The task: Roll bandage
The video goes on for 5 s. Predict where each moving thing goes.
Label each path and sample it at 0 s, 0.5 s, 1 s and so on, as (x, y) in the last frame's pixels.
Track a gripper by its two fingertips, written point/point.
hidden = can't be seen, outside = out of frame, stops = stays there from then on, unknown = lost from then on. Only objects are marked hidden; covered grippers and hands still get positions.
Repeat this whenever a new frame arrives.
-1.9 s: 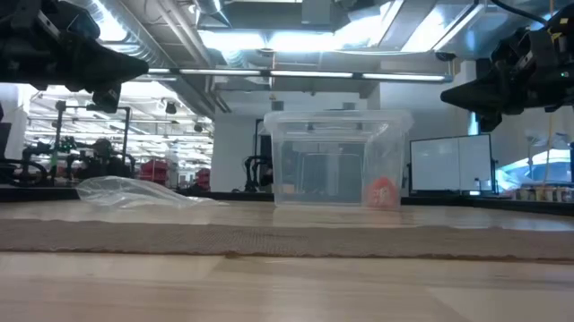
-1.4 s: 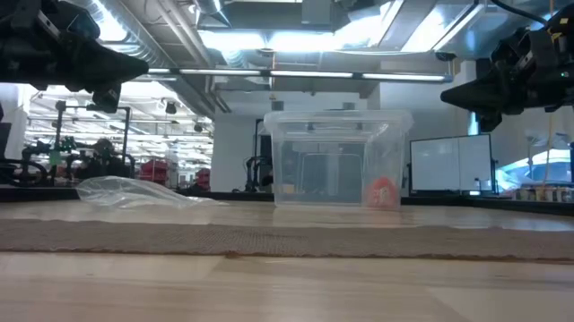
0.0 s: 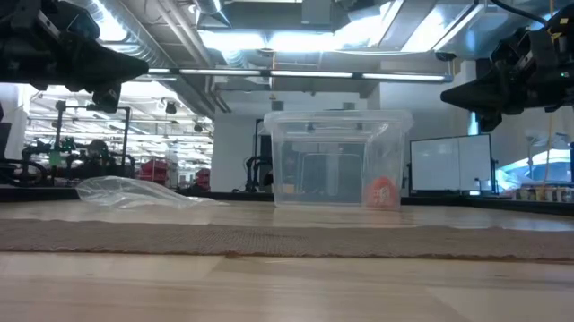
tan elastic bandage: (291, 241) (291, 241) (291, 241) (291, 241) (291, 241) (291, 241) (295, 240) (308, 237) stops
robot's left gripper: (148, 72)/(148, 72) (148, 72)/(148, 72) (149, 26)/(149, 25) (221, 7)/(221, 7) (373, 14)/(373, 14) (502, 163)/(502, 163) (437, 241)/(437, 241) (479, 74)/(479, 74) (543, 45)/(551, 41) outside outside
robot's right gripper: (441, 100)/(441, 101) (441, 100)/(441, 101) (441, 92)/(440, 93) (441, 76)/(440, 77) (453, 45)/(452, 47) (461, 20)/(460, 22) (474, 47)/(473, 49) (477, 2)/(475, 4) (464, 11)/(462, 12) (486, 2)/(463, 27) (494, 15)/(466, 45)

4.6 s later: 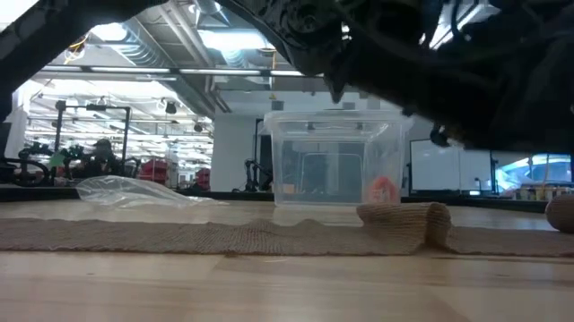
robot's left gripper: outside outside outside outside outside (564, 119)/(566, 120) (571, 102)/outside outside outside (543, 205)/outside (546, 185)/outside
robot's right gripper: (489, 3)/(462, 31) (496, 21)/(470, 52) (502, 35)/(479, 69) (497, 39)/(476, 71) (495, 38)/(474, 70) (480, 21)/(462, 52) (486, 2)/(466, 35) (485, 11)/(465, 41) (482, 14)/(463, 42) (486, 19)/(467, 47) (488, 22)/(469, 50)

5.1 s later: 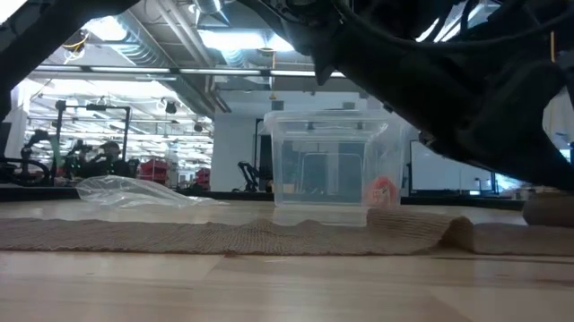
tan elastic bandage: (316, 236) (319, 236) (328, 235) (328, 235) (329, 235) (330, 235) (329, 236) (329, 236) (328, 236) (328, 235) (363, 136)
robot's left gripper: (551, 177)/outside (507, 179)/(534, 173) (433, 255)/(456, 267) (428, 196)/(448, 202) (478, 201)/(503, 201) (507, 195)/(537, 190) (499, 200)/(522, 195) (491, 216)/(522, 207) (519, 222)/(538, 215) (528, 192)/(529, 192) (457, 20)/(457, 20)
robot's right gripper: (489, 22)/(469, 50) (497, 23)/(476, 52) (498, 24)/(476, 53) (501, 28)/(479, 56) (503, 30)/(481, 58) (504, 31)/(481, 59) (503, 30)/(481, 59) (513, 31)/(489, 61) (512, 31)/(488, 61) (509, 28)/(485, 58) outside/(464, 15)

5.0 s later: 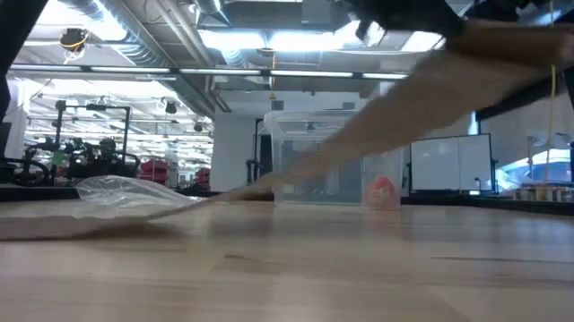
tan elastic bandage: (363, 136) (321, 139) (286, 140) (283, 136) (283, 137) (283, 138) (282, 138) (281, 138) (281, 138) (282, 137) (283, 133)
robot's left gripper: (457, 20)/(457, 20) (382, 16)/(382, 16) (347, 13)/(347, 13) (344, 0)/(344, 0) outside (344, 0)/(344, 0) (343, 3)/(343, 3) (343, 3)/(343, 3) (343, 2)/(343, 2) outside outside
robot's right gripper: outside/(464, 15) outside/(444, 21) (427, 17)/(416, 37) (418, 24)/(408, 41) (416, 27)/(407, 41) (416, 33)/(408, 40) (412, 33)/(403, 34) (407, 19)/(400, 19) (397, 5)/(393, 5) (387, 10)/(387, 10) outside

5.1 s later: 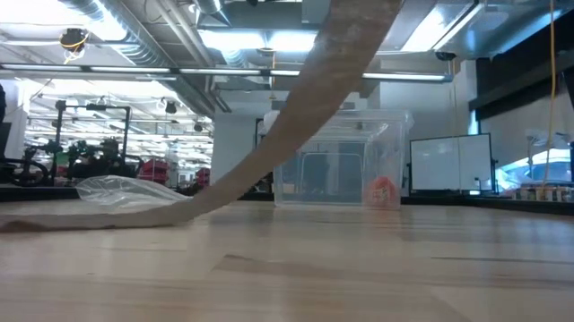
tan elastic bandage: (283, 132) (309, 143) (341, 146) (337, 146) (340, 145) (334, 143) (328, 143) (321, 143) (312, 140) (303, 138) (294, 137)

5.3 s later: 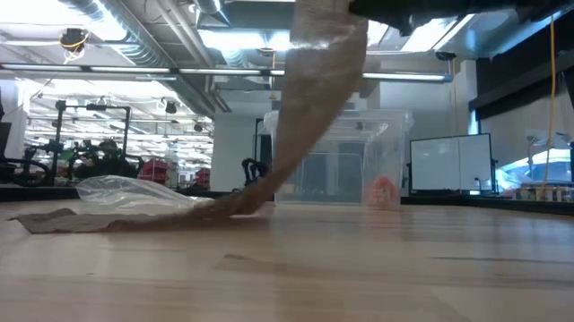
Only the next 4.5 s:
tan elastic bandage: (288, 137) (344, 128) (303, 130) (327, 125) (321, 125) (322, 126) (324, 127) (326, 126) (329, 125) (334, 124)
robot's right gripper: (350, 7)/(350, 8) (384, 14)/(384, 14) outside/(382, 0) outside outside outside outside outside outside outside

